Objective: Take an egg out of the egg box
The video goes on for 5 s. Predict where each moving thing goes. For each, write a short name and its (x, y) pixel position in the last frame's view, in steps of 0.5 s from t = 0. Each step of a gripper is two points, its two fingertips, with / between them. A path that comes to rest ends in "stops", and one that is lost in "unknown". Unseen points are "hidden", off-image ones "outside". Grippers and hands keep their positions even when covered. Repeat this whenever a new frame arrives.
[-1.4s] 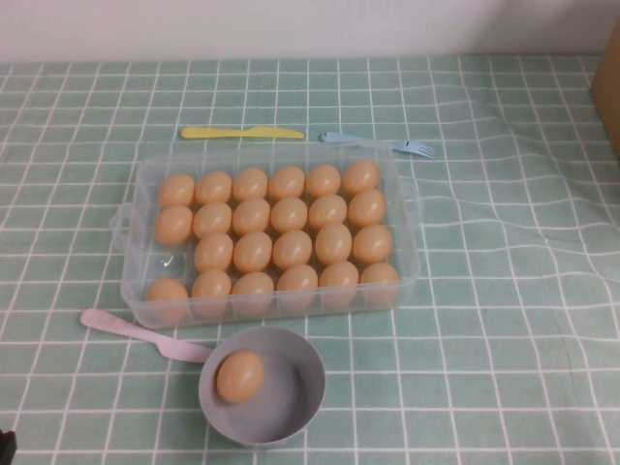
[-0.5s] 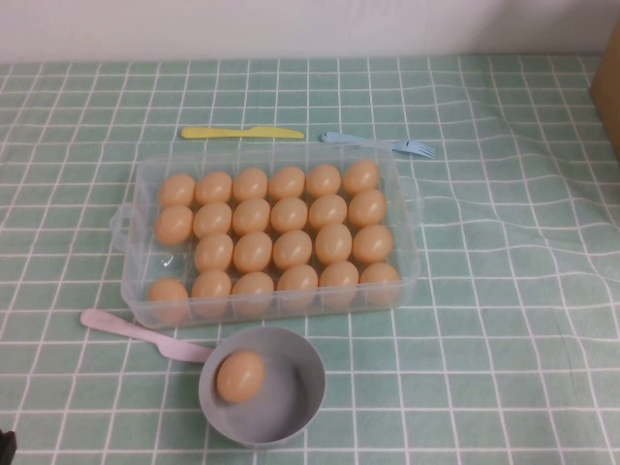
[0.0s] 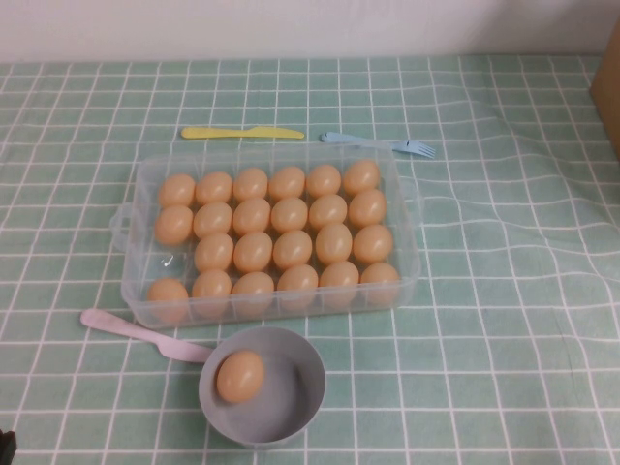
robot's right gripper: outside outside outside (451, 273)/(451, 273) (368, 248)/(368, 248) (327, 249)/(357, 234) (316, 252)/(351, 233) (312, 256)/(350, 235) (311, 249)/(349, 228) (313, 257)/(349, 235) (314, 256)/(350, 234)

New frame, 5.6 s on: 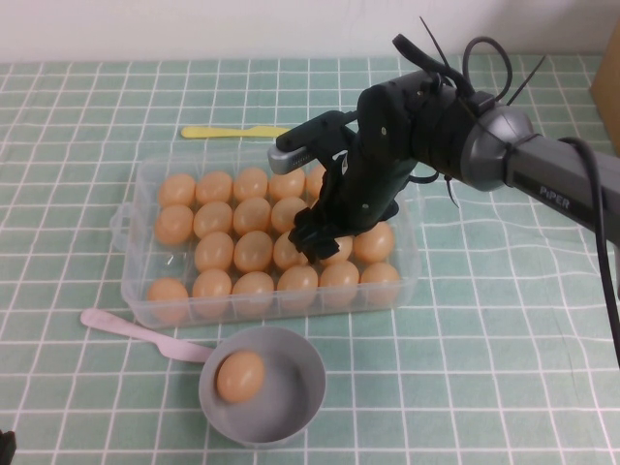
brown egg: (333, 243) (333, 243) (333, 243) (332, 243) (331, 243) (335, 238) (338, 207) hidden hidden (282, 385) (285, 404)
robot's right gripper: (312, 252)/(349, 230) (312, 255)/(349, 234) (311, 253)/(347, 231) (311, 255)/(347, 234) (314, 262)/(345, 243) (319, 253)/(346, 238) (330, 217)/(358, 200) (294, 310)/(323, 285) (264, 375)/(293, 347) (267, 399)/(295, 372) (265, 402)/(298, 370)

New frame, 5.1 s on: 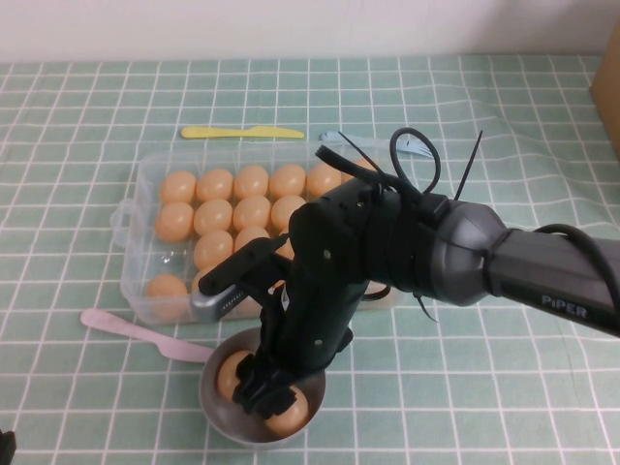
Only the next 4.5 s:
robot's right gripper: (264, 403)/(299, 368) (269, 355)/(294, 329) (436, 423)/(437, 423) outside (604, 344)/(604, 344) outside outside outside stops

